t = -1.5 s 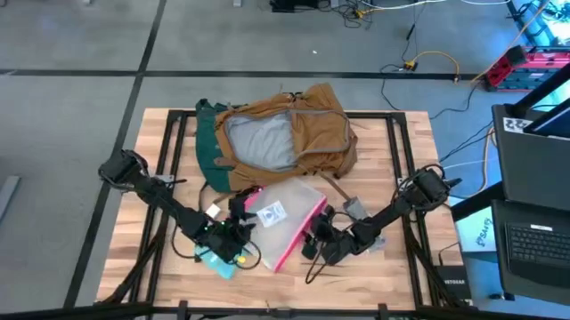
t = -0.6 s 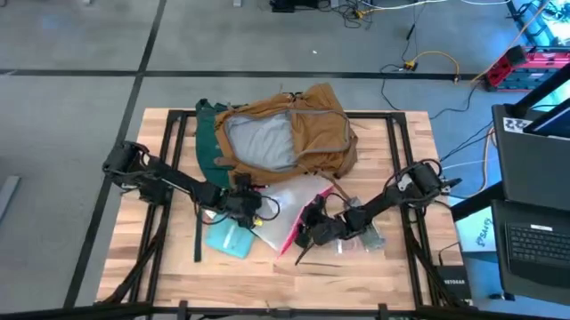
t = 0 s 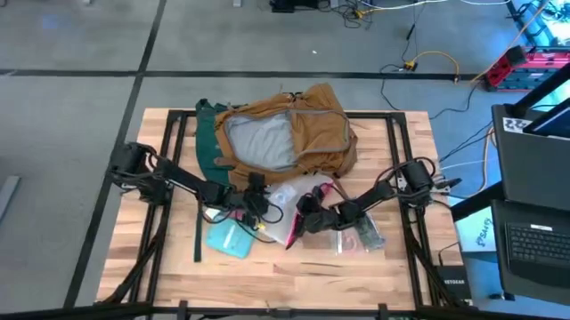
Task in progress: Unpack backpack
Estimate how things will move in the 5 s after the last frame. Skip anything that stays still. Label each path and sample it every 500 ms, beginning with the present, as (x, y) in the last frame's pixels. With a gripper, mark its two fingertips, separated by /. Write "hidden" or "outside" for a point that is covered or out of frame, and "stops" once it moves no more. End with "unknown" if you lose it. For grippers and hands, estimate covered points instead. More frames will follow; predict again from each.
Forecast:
translucent mesh pouch with pink trim: (287, 209) (286, 209) (285, 209) (285, 214) (284, 216) (284, 216) (284, 216) (284, 223) (283, 225) (279, 228) (278, 230)
small packet with white label: (282, 196) (281, 196) (279, 196) (281, 200) (281, 202) (281, 202) (284, 205) (286, 215) (284, 217) (280, 218) hidden
turquoise case: (230, 236) (230, 237) (230, 238) (224, 248) (222, 250) (221, 250) (221, 250) (220, 253) stops
left gripper: (270, 192)/(265, 202) (268, 194)/(263, 202) (265, 196)/(262, 203) (257, 203)/(255, 208) (256, 203)/(249, 214) (253, 200)/(239, 222) (250, 201)/(234, 224) (252, 214)/(238, 234) (251, 218)/(243, 235) (253, 224)/(248, 232) (254, 226)/(251, 231)

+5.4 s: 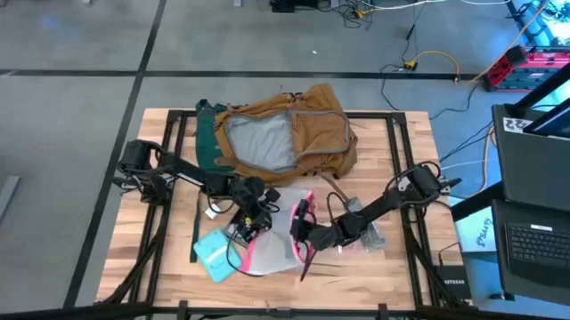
translucent mesh pouch with pink trim: (278, 231) (279, 231) (280, 231) (285, 231) (285, 231) (284, 236) (286, 243) stops
left gripper: (258, 226)/(255, 231) (259, 226)/(256, 231) (260, 225)/(256, 230) (260, 223)/(256, 228) (260, 223)/(256, 228) (261, 224)/(258, 228) (273, 227)/(268, 228) (283, 228)/(277, 234) (291, 217)/(283, 230) (293, 220)/(284, 234) (292, 224)/(285, 233)
right gripper: (292, 228)/(294, 225) (288, 228)/(289, 226) (291, 223)/(293, 220) (293, 215)/(295, 212) (292, 215)/(294, 212) (299, 227)/(300, 225) (304, 233)/(305, 230) (305, 234)/(306, 231) (304, 233)/(306, 231) (302, 231)/(304, 228) (300, 229)/(302, 227)

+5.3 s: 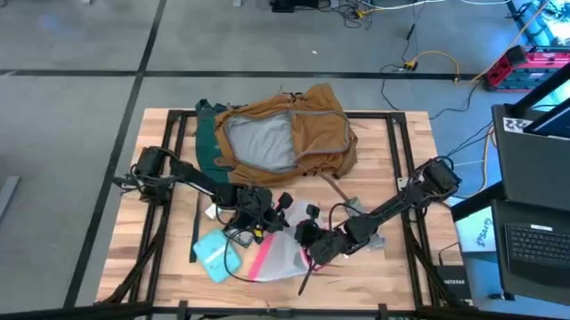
translucent mesh pouch with pink trim: (287, 240) (288, 240) (292, 242) (292, 242) (294, 245) (296, 249) (297, 254) (298, 259) (296, 256) (297, 254) (297, 251)
left gripper: (289, 226)/(286, 228) (287, 226)/(284, 228) (284, 231)/(281, 233) (282, 231)/(280, 233) (282, 233)/(280, 234) (278, 241)/(274, 244) (274, 252)/(268, 255) (270, 262)/(261, 266) (273, 278)/(264, 286) (280, 267)/(271, 276) (280, 263)/(275, 267)
right gripper: (300, 229)/(302, 227) (299, 233)/(301, 230) (295, 230)/(297, 228) (292, 228)/(294, 225) (295, 233)/(297, 231) (299, 238)/(300, 235) (302, 241)/(304, 238) (306, 245)/(307, 242) (299, 234)/(301, 231) (292, 227)/(294, 224) (293, 229)/(295, 226)

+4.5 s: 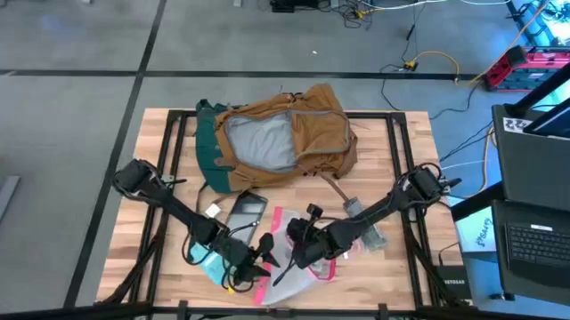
translucent mesh pouch with pink trim: (297, 254) (297, 251) (286, 243) (278, 241) (270, 242) (269, 241) (268, 240) (270, 239) (270, 239) (271, 236) (274, 235)
small packet with white label: hidden hidden hidden (303, 259) (298, 254) (296, 250) (295, 247) (300, 243) (299, 244) (299, 240) hidden
turquoise case: (215, 257) (215, 257) (209, 252) (205, 248) stops
left gripper: (280, 267)/(271, 276) (280, 263)/(275, 267) (271, 250)/(268, 252) (262, 244)/(260, 245) (257, 245)/(254, 246) (254, 246)/(251, 247) (252, 247)/(250, 248) (251, 248)/(248, 248) (253, 247)/(250, 248) (259, 237)/(252, 239) (263, 219)/(257, 225)
right gripper: (292, 227)/(294, 224) (293, 229)/(295, 226) (297, 241)/(298, 238) (301, 251)/(303, 249) (298, 256)/(300, 253) (294, 252)/(297, 249) (291, 246)/(293, 244) (292, 247)/(295, 245) (294, 255)/(297, 253) stops

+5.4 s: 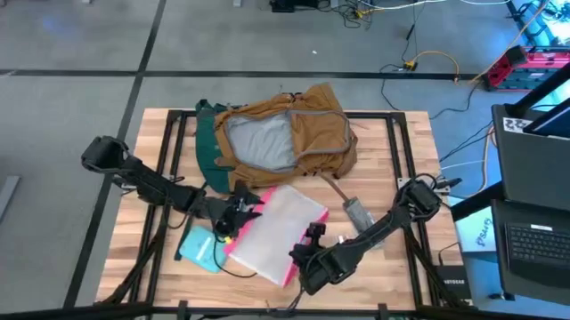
translucent mesh pouch with pink trim: (277, 234) (277, 234) (276, 233) (276, 231) (270, 230) stops
left gripper: (265, 203)/(262, 214) (252, 251)/(245, 264) (268, 264)/(261, 276) (274, 265)/(270, 272) (261, 264)/(259, 267) (254, 264)/(252, 266) stops
right gripper: (289, 254)/(291, 252) (287, 251)/(290, 248) (284, 244)/(287, 241) (284, 245)/(287, 242) (284, 249)/(287, 246) (283, 246)/(287, 242) (282, 239)/(287, 234) (281, 233)/(288, 227) (282, 233)/(291, 226) (281, 233)/(291, 227) (281, 243)/(292, 235)

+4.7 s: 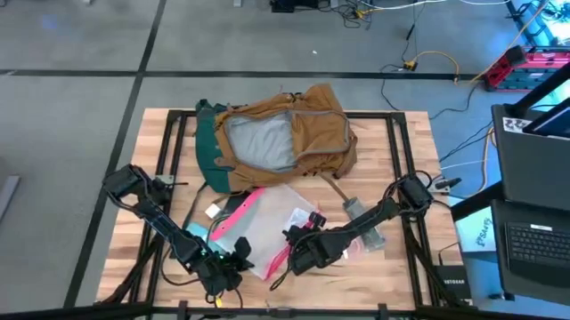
right gripper: (281, 232)/(292, 227) (282, 247)/(293, 238) (286, 249)/(296, 237) (291, 245)/(301, 233) (287, 241)/(297, 228) (284, 236)/(294, 223) (284, 229)/(289, 221) (293, 234)/(296, 229) (298, 239)/(301, 235) stops

